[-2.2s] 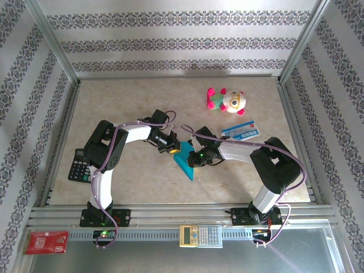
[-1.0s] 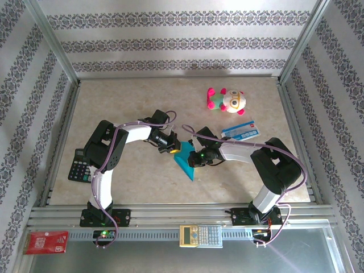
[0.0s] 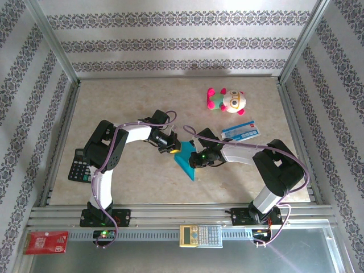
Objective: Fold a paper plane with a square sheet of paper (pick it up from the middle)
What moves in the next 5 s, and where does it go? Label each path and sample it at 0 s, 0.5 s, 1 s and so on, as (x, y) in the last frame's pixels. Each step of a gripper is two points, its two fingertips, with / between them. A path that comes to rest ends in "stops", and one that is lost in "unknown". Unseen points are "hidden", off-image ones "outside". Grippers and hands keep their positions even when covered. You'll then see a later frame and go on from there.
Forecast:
robot's left gripper: (180, 152)/(181, 152) (180, 152)/(181, 151) (181, 146)/(184, 145) (181, 154)/(181, 153) (186, 160)/(186, 160) (185, 163)/(185, 163) (185, 162)/(185, 162) (185, 170)/(185, 170) (189, 172)/(189, 172) (185, 168)/(185, 168) (185, 171)/(186, 171)

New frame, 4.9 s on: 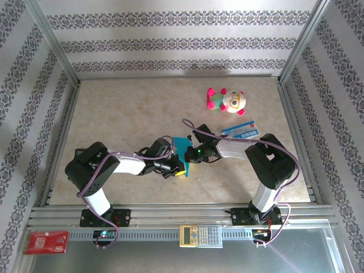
robot's left gripper: (185, 171)/(185, 171) (186, 171)/(187, 171) (187, 171)/(187, 171) (187, 171)/(187, 171) (187, 170)/(188, 170) (190, 170)/(191, 170) (190, 172)/(190, 171) (188, 167)/(188, 167) (185, 164)/(186, 163) (184, 165)/(184, 164) (178, 157)/(179, 157)

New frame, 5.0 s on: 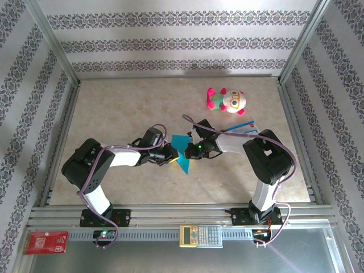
robot's right gripper: (186, 158)/(186, 158) (186, 158)/(186, 158) (186, 158)/(186, 158) (185, 158)/(185, 158) (185, 158)/(185, 158) (185, 157)/(185, 157) (187, 156)/(189, 156) (182, 155)/(183, 155) (177, 167)/(178, 167) (181, 170)/(181, 170) (185, 174)/(185, 174)

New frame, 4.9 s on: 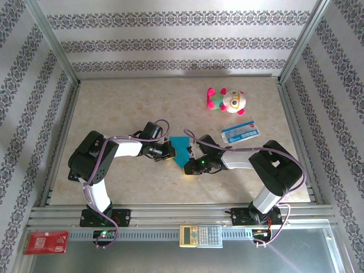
robot's left gripper: (175, 157)/(175, 156) (175, 157)/(175, 156) (175, 157)/(175, 156) (175, 157)/(175, 156) (174, 155)/(175, 154) (180, 162)/(180, 162) (178, 161)/(179, 161) (173, 156)/(173, 156) (163, 150)/(164, 149) (164, 159)/(168, 156) (171, 159)/(173, 158)
robot's right gripper: (185, 173)/(185, 173) (189, 178)/(189, 178) (178, 165)/(178, 165) (181, 168)/(181, 168) (182, 168)/(182, 168) (182, 168)/(182, 168) (183, 169)/(183, 169) (183, 169)/(183, 169) (185, 172)/(185, 172) (188, 158)/(191, 159) (186, 162)/(188, 162)

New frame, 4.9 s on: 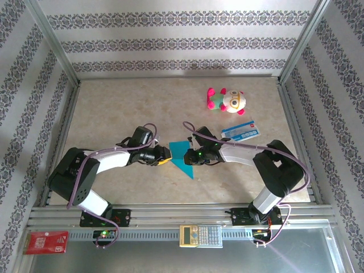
robot's left gripper: (168, 160)/(172, 158) (180, 160)/(180, 160) (179, 161)/(179, 161) (179, 161)/(180, 161) (178, 157)/(181, 156) (168, 152)/(171, 150) (170, 159)/(174, 157) (170, 160)/(174, 157) (168, 159)/(173, 157) (171, 155)/(175, 152) (168, 156)/(173, 153)
robot's right gripper: (185, 162)/(188, 162) (184, 163)/(186, 163) (181, 171)/(182, 171) (187, 179)/(188, 179) (187, 173)/(189, 173) (181, 164)/(185, 164) (189, 166)/(191, 165) stops

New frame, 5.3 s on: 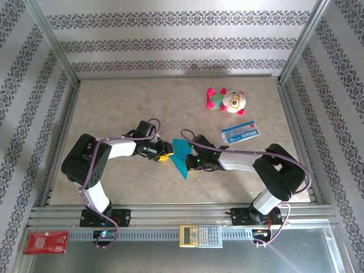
teal folded paper: (181, 156) (181, 156) (181, 156) (177, 158) (171, 159) (168, 159) (167, 159) (168, 159) (168, 159) (170, 159) (173, 160)
robot's left gripper: (168, 156)/(173, 153) (170, 155)/(174, 153) (172, 154)/(174, 152) (170, 152)/(171, 152) (164, 154)/(165, 153) (163, 155)/(163, 155) (163, 156)/(163, 156) (163, 156)/(164, 155) (164, 156)/(164, 156) (164, 157)/(164, 157) (162, 157)/(164, 154)
robot's right gripper: (188, 165)/(188, 165) (188, 165)/(188, 165) (188, 165)/(188, 165) (188, 163)/(192, 162) (172, 169)/(180, 166) (170, 165)/(176, 163) (172, 165)/(176, 163) (173, 165)/(176, 163) (174, 166)/(178, 164) (175, 166)/(178, 165) (178, 167)/(178, 167)

